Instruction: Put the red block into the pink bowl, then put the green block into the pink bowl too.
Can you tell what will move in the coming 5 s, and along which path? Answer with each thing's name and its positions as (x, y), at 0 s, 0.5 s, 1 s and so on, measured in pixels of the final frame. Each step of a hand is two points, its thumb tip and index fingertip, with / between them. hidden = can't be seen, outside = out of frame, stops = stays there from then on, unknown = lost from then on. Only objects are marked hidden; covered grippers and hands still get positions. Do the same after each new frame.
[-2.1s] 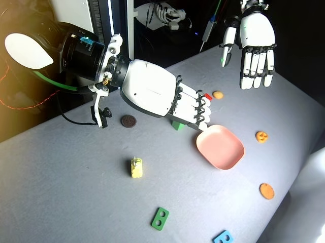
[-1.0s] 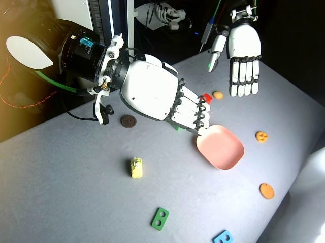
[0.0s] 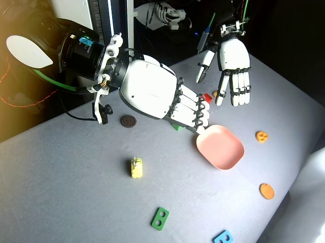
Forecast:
red block: (206, 100) (206, 100) (206, 100) (206, 100) (206, 100) (206, 100) (206, 100) (210, 104) (217, 111) (225, 122) (234, 131)
right robot hand: (198, 83)/(218, 105) (196, 87)/(214, 108) (198, 92)/(213, 111) (199, 96)/(213, 113) (200, 97)/(213, 115) (200, 98)/(212, 115) (202, 98)/(210, 112) (206, 99)/(212, 113) (212, 105)/(219, 120) (221, 116)/(228, 130) (229, 126)/(237, 140)

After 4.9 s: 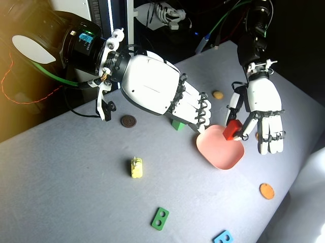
red block: (232, 130) (241, 136) (241, 136) (229, 142) (218, 149) (215, 150) stops
left robot hand: (183, 88)/(210, 105) (183, 88)/(211, 105) (183, 88)/(211, 105) (186, 88)/(213, 104) (189, 89)/(215, 103) (189, 97)/(216, 112) (187, 104)/(212, 119) (184, 109)/(206, 124) (181, 114)/(200, 128) (180, 116)/(196, 130) (177, 117)/(189, 129)
right robot hand: (227, 125)/(235, 139) (235, 130)/(244, 145) (236, 130)/(244, 145) (230, 117)/(248, 137) (225, 104)/(252, 128) (217, 81)/(237, 107) (213, 69)/(228, 96) (211, 67)/(225, 93) (210, 64)/(222, 91) stops

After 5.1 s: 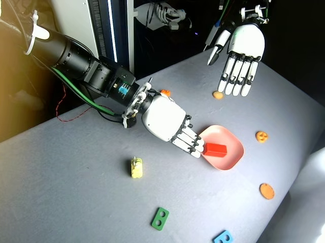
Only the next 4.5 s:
left robot hand: (177, 117)/(188, 129) (177, 117)/(185, 128) (177, 117)/(183, 127) (191, 118)/(199, 128) (213, 121)/(222, 130) (221, 130)/(230, 138) (223, 132)/(234, 141) (223, 126)/(242, 137) (223, 119)/(251, 133) (213, 103)/(237, 112)

